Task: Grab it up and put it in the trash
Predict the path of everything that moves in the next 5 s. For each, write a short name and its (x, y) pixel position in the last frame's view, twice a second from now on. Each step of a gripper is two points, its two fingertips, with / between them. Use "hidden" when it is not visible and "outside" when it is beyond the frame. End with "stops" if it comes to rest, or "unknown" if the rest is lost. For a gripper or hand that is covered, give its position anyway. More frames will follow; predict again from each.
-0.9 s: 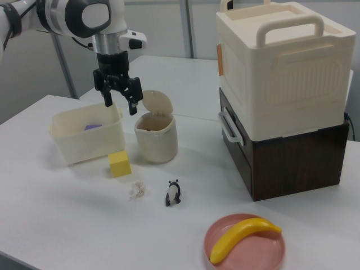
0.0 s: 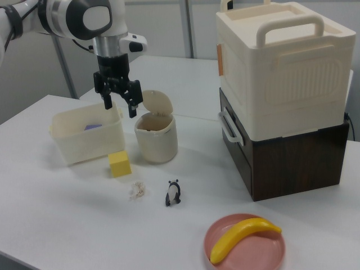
crumpled white paper ball: (137, 190) (137, 190) (137, 190) (137, 190) (137, 190) (138, 183) (140, 159) (143, 164) (145, 171) (146, 173) (147, 175)
gripper: (134, 116)/(111, 109) (134, 126)/(111, 119) (132, 153)/(110, 147) (144, 172)/(121, 168) (147, 184)/(124, 181) (153, 197)/(134, 196) (143, 168)/(143, 168) (145, 119)/(138, 118) (151, 123)/(134, 116) (144, 135)/(120, 131) (160, 167)/(139, 162)

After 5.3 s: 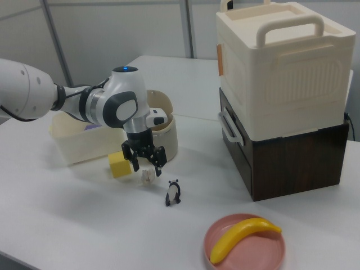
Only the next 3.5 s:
crumpled white paper ball: (148, 177) (147, 157) (145, 137) (144, 117) hidden hidden hidden hidden
gripper: (160, 175)/(139, 171) (151, 179)/(145, 178) (142, 146)/(138, 145) (148, 117)/(145, 116) (159, 124)/(143, 117) (151, 124)/(131, 118) (137, 125)/(114, 120) (130, 124)/(109, 118)

